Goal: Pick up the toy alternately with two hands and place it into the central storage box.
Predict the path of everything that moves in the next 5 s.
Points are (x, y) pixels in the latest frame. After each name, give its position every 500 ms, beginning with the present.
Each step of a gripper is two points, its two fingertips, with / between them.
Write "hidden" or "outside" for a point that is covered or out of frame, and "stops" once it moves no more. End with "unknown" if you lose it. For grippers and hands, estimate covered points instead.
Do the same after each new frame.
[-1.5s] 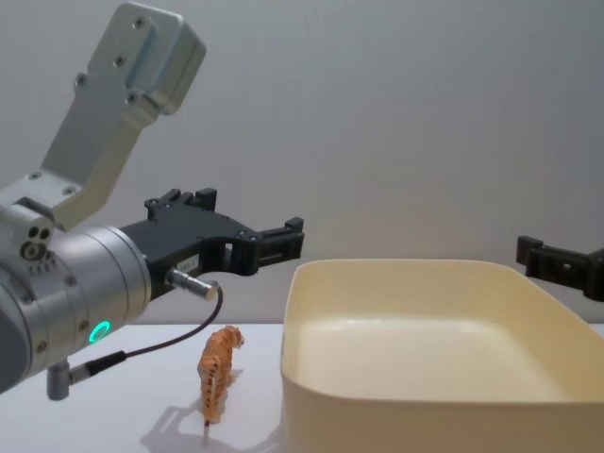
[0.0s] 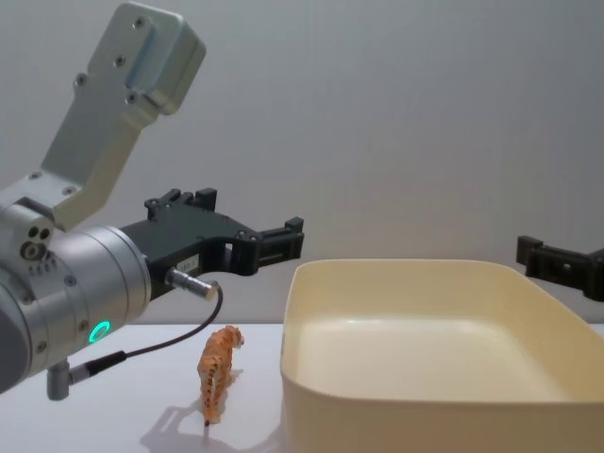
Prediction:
right gripper: (525, 248)/(602, 227) (546, 250)/(602, 229) (568, 251)/(602, 230) (600, 253)/(602, 232) outside outside outside outside outside outside outside

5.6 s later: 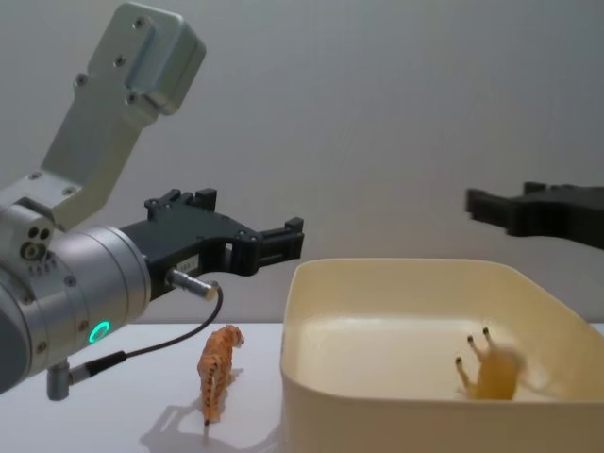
yellow toy animal: (494, 375) (501, 391) (507, 406) stops
right gripper: (473, 200)/(531, 192) (529, 197)/(564, 189) (584, 194)/(597, 186) outside outside outside outside outside outside outside (580, 213)/(595, 209)

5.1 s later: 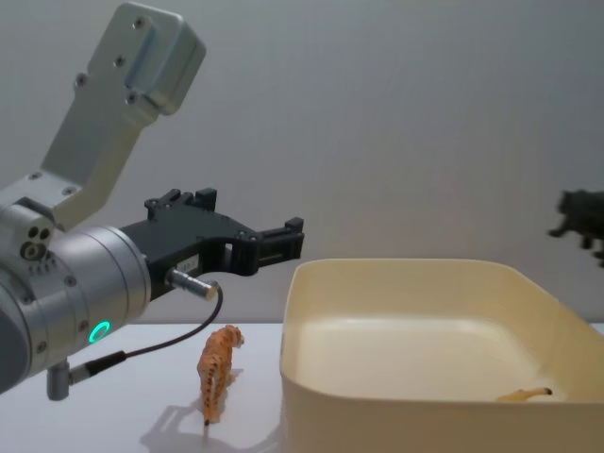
orange toy tiger: (218, 369) (218, 369) (218, 369) (218, 369) (218, 369) (218, 369) (218, 369) (215, 363) (209, 353) (203, 344) (209, 302)
black toy bear: (588, 221) (535, 286) (482, 351) stops
left gripper: (208, 196)/(295, 226) (208, 196)/(295, 226) (208, 196)/(295, 226) (201, 220)/(289, 248) (195, 244)/(282, 269) (192, 278)/(275, 303) (183, 314)/(263, 339) (181, 330)/(248, 350) (188, 334)/(233, 349) (194, 337)/(218, 348) (204, 300)/(220, 308)
right gripper: (580, 213)/(595, 209) (513, 215)/(547, 211) (446, 217)/(500, 214) (442, 217)/(495, 214) (437, 217)/(491, 213) stops

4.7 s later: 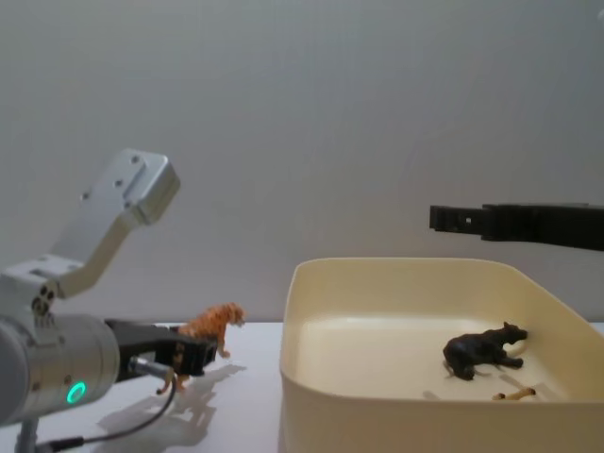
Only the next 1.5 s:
orange toy tiger: (201, 340) (214, 277) (280, 237) (315, 316)
left gripper: (196, 339)/(212, 347) (210, 274)/(225, 282) (275, 234)/(288, 242) (302, 211)/(338, 227)

